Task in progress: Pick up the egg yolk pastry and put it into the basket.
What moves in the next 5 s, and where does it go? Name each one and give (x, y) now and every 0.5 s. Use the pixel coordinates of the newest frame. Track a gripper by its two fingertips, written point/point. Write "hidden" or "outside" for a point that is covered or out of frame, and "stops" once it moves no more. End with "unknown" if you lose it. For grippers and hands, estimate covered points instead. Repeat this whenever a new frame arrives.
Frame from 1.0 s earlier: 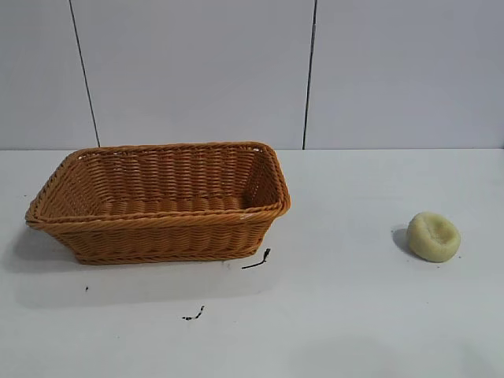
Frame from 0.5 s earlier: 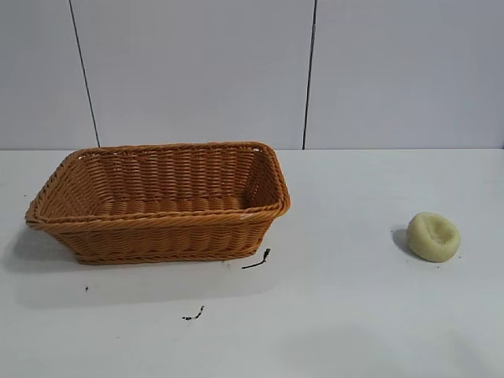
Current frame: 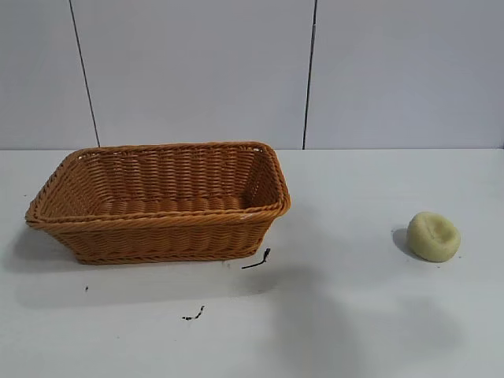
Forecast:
pale yellow egg yolk pastry: (433, 237) (433, 237) (433, 237) (431, 215) (413, 128) (319, 60) (197, 114) (180, 187) (176, 200) stops
robot's right gripper: outside (453, 180)/(502, 177) (412, 237)/(456, 235) (427, 245)/(433, 245) (421, 126)/(423, 125) (320, 52)/(322, 52) (184, 149)/(186, 149) (166, 180)/(193, 172) (198, 108)/(237, 103) (361, 96)/(398, 95) (442, 57)/(490, 57)

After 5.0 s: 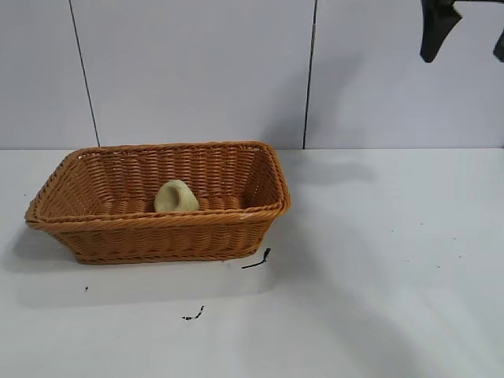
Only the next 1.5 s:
robot's right gripper: (452, 52)/(501, 54) outside outside outside

